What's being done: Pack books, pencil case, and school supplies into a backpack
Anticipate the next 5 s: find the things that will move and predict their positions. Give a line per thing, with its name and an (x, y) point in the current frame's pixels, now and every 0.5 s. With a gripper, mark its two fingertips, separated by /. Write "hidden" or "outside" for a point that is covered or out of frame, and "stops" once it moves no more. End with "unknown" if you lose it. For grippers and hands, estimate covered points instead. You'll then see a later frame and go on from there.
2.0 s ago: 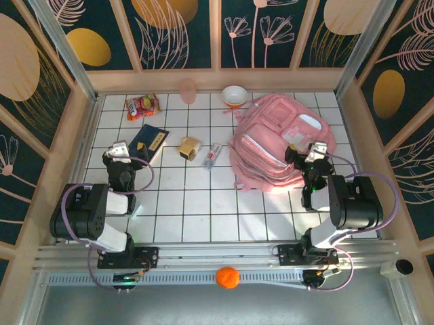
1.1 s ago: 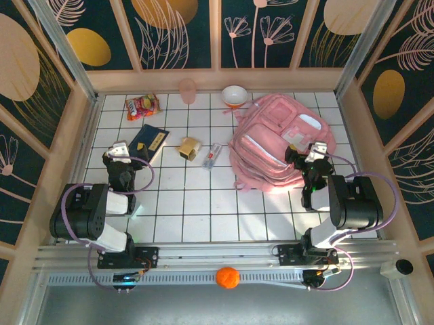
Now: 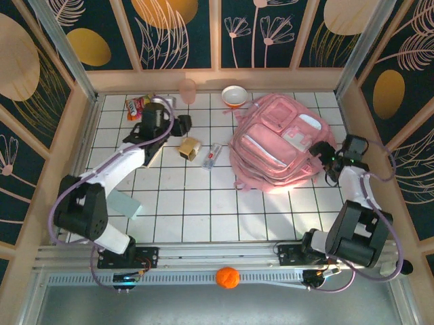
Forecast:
pink backpack: (281, 142) (279, 145) (276, 147) (265, 153) (244, 162) (235, 166) (235, 166) (234, 165) (234, 165) (231, 161) (229, 160)
small yellow box: (189, 148) (189, 148) (189, 148) (188, 147) (181, 147) (174, 148) (174, 148) (174, 148) (174, 148) (173, 148) hidden
clear plastic stationery case: (212, 156) (212, 156) (212, 156) (212, 156) hidden hidden hidden hidden (181, 167) hidden hidden
robot's left gripper: (176, 119)/(189, 118) (230, 120)/(242, 121) (243, 132)/(245, 133) (225, 157)/(225, 157) (205, 172)/(206, 172) (196, 153)/(208, 160) (236, 168)/(241, 185) (245, 178)/(246, 198) (245, 185)/(245, 187) (237, 163)/(237, 163) (228, 155)/(228, 156)
robot's right gripper: (314, 149)/(328, 165) (316, 152)/(326, 170) (315, 154)/(324, 169) (288, 160)/(299, 171) (266, 162)/(278, 170) (266, 150)/(284, 161) (286, 156)/(302, 168) (284, 158)/(299, 170) (283, 160)/(298, 171) (283, 154)/(298, 153) (282, 165)/(294, 154)

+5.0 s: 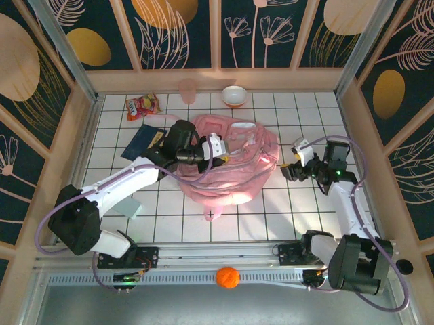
pink backpack: (229, 160) (229, 159) (229, 159) (229, 159) (229, 157) (227, 155) (227, 156) (227, 156) (227, 156) (225, 154) (224, 152)
robot's left gripper: (228, 155)/(228, 156) (228, 153)/(228, 154) (229, 152)/(229, 152) (229, 151)/(229, 151) (228, 145)/(229, 145) (228, 143)/(229, 144) (229, 145)/(229, 145) (230, 145)/(230, 146) (230, 146)/(230, 146) (229, 142)/(229, 143) (225, 134)/(226, 135)
robot's right gripper: (282, 165)/(294, 154) (275, 172)/(282, 162) (270, 172)/(276, 161) (274, 164)/(275, 163) (276, 161)/(276, 161) (263, 169)/(263, 169) (281, 166)/(289, 158) (273, 171)/(280, 161) (267, 166)/(272, 158) (269, 159)/(270, 159) (259, 161)/(259, 161)

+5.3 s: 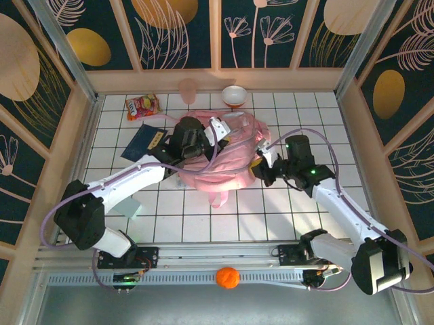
robot's left gripper: (227, 135)/(228, 136) (229, 132)/(229, 132) (228, 129)/(229, 129) (232, 133)/(232, 134) (234, 137)/(235, 138) (237, 140)/(241, 145) (233, 133)/(244, 154) (242, 149)/(242, 149) (239, 144)/(239, 145) stops
robot's right gripper: (249, 167)/(249, 167) (246, 168)/(246, 168) (239, 169)/(239, 169) (232, 168)/(237, 167) (253, 152)/(264, 157) (254, 151)/(254, 151) (253, 151)/(253, 151) (254, 147)/(259, 150) (263, 164)/(271, 165) (250, 168)/(257, 168) (250, 168)/(256, 167)

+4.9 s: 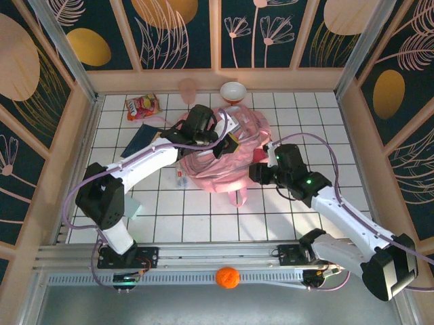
robot's left gripper: (239, 143)/(239, 144) (239, 141)/(239, 141) (239, 141)/(239, 141) (240, 141)/(240, 142) (240, 141)/(240, 142) (239, 139)/(239, 140) (238, 138)/(238, 139) (237, 139)/(237, 139) (237, 138)/(237, 139) (235, 134)/(235, 135) (240, 134)/(241, 135)
robot's right gripper: (249, 169)/(256, 168) (252, 164)/(252, 164) (254, 162)/(257, 162) (251, 161)/(260, 157) (248, 167)/(253, 164) (251, 163)/(252, 163) (248, 164)/(250, 164) (249, 165)/(251, 164) (251, 168)/(252, 168) (249, 163)/(249, 163) (241, 165)/(241, 165)

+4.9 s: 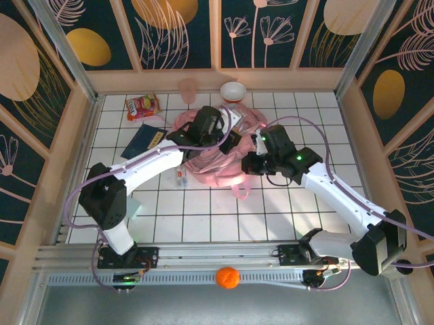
pink backpack: (220, 144) (227, 145) (230, 144) (232, 144) (236, 142) (241, 141) (246, 141) (252, 142) (251, 143) (247, 144) (243, 145)
robot's left gripper: (239, 134)/(239, 135) (242, 131)/(254, 141) (223, 139)/(227, 164) (225, 152)/(226, 160) (232, 146)/(232, 146) (241, 129)/(242, 129) (243, 130)/(243, 130) (245, 134)/(245, 134) (245, 136)/(245, 136) (218, 138)/(229, 146) (218, 169)/(227, 177)
robot's right gripper: (241, 165)/(241, 165) (256, 166)/(256, 166) (260, 167)/(260, 167) (259, 166)/(259, 166) (266, 163)/(266, 163) (247, 166)/(247, 166) (227, 165)/(227, 165) (253, 150)/(265, 157) (257, 141)/(262, 147) (252, 141)/(253, 141) (245, 134)/(245, 134)

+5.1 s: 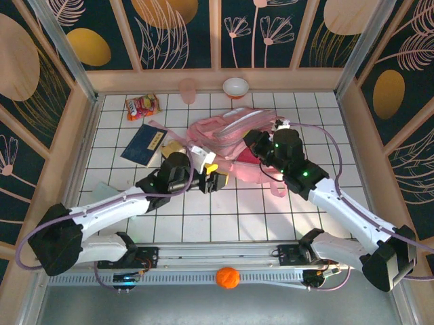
pink backpack: (242, 145) (244, 150) (245, 156) (247, 161) (253, 160) stops
robot's left gripper: (218, 167)/(228, 175) (229, 164)/(237, 170) (228, 168)/(228, 168) (202, 158)/(202, 158) (187, 141)/(202, 143) (149, 131)/(166, 128) (124, 135)/(143, 129) (123, 138)/(139, 133) (126, 143)/(140, 139) (130, 152)/(142, 148) (132, 153)/(142, 149)
robot's right gripper: (244, 134)/(245, 134) (244, 134)/(244, 134) (247, 134)/(247, 134) (255, 134)/(256, 134) (258, 139)/(258, 140) (258, 174)/(268, 183) (244, 171)/(259, 179) (181, 159)/(194, 162) (160, 155)/(172, 157) (152, 164)/(162, 166) (153, 161)/(163, 162)

